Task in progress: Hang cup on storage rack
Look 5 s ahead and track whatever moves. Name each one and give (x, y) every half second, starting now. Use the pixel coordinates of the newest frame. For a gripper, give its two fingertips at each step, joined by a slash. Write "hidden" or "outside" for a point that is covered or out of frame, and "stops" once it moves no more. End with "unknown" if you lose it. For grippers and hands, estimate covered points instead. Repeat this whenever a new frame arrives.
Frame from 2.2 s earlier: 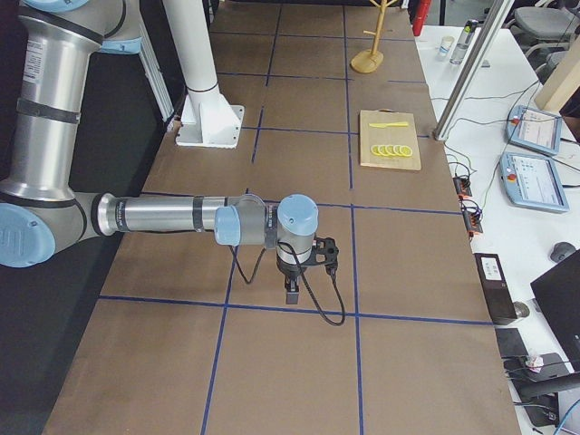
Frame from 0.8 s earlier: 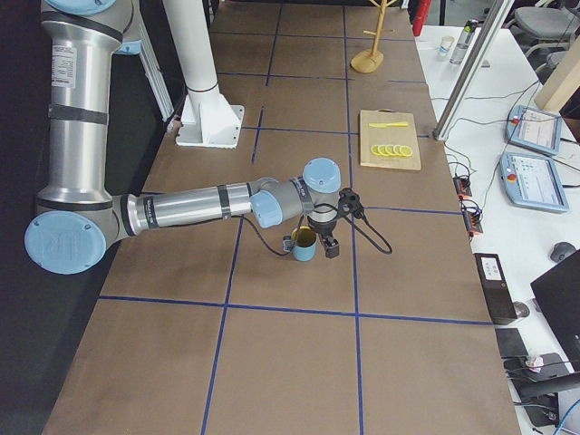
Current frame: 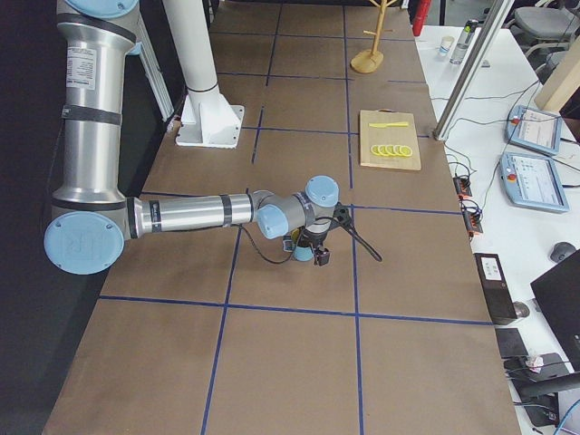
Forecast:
blue cup with yellow interior: (303, 245) (303, 245) (303, 242) (306, 235) (316, 195) (319, 161) (315, 144) (311, 128) (308, 120) stops
robot's right gripper: (303, 240)/(317, 263) (301, 243)/(313, 263) (309, 248)/(313, 255) (311, 249)/(312, 250) (323, 205)/(323, 206) (322, 149)/(321, 150) (316, 126)/(316, 127) (308, 124)/(308, 125) (305, 124)/(304, 128) (311, 110)/(308, 123) (326, 108)/(325, 123)

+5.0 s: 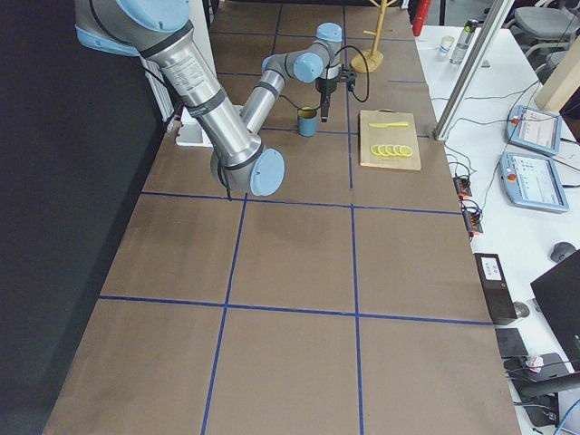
robot's left gripper: (310, 1)/(309, 7) (310, 1)/(309, 7) (312, 1)/(310, 7) outside/(322, 5) (336, 3)/(329, 9) (338, 35)/(326, 39) (330, 70)/(314, 74) (314, 101)/(297, 106) (305, 116)/(287, 121) (306, 119)/(289, 125) (306, 122)/(293, 127)
robot's right gripper: (326, 108)/(325, 123) (347, 143)/(353, 161) (345, 216)/(359, 240) (307, 278)/(317, 309) stops

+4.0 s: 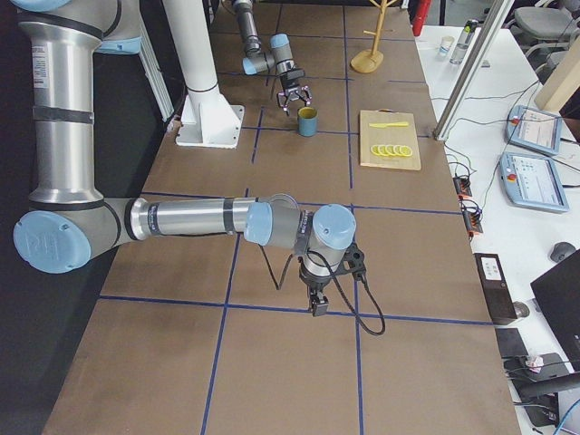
blue cup with yellow interior: (307, 121) (307, 121) (307, 121) (307, 121) (318, 107) (333, 88) (359, 60) (374, 42) (382, 28) (389, 16) (380, 17)
robot's left gripper: (305, 116)/(287, 121) (306, 119)/(289, 125) (306, 122)/(293, 127) (301, 126)/(297, 127) (303, 119)/(300, 120) (320, 100)/(318, 100) (344, 73)/(346, 70) (363, 48)/(367, 45) (377, 30)/(381, 26) (379, 21)/(383, 18) (371, 21)/(375, 17)

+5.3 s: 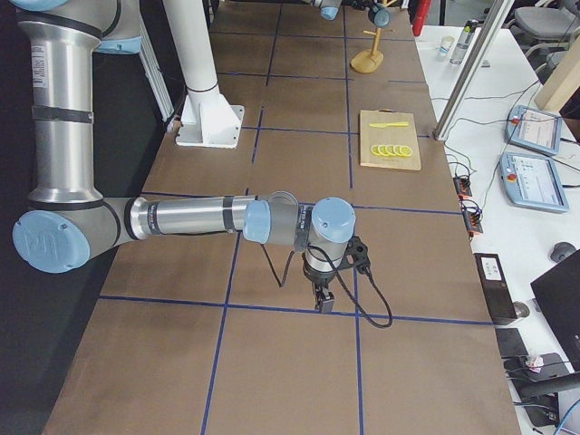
robot's left gripper: (370, 19)/(374, 16) (370, 17)/(373, 14) (368, 18)/(371, 15) (367, 19)/(370, 15) (368, 19)/(371, 15) (368, 20)/(371, 17) (365, 24)/(374, 13) (360, 23)/(373, 7) (347, 21)/(357, 6) (338, 17)/(342, 8) (336, 19)/(335, 15)

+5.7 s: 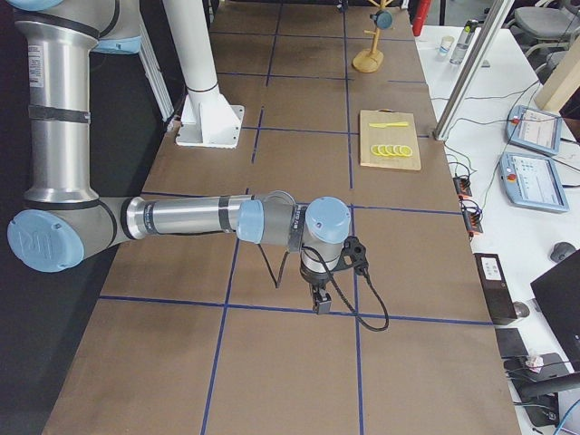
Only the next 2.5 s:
robot's left gripper: (343, 16)/(338, 19) (349, 10)/(342, 18) outside/(339, 7) outside/(330, 3) outside/(323, 1) outside/(323, 2)

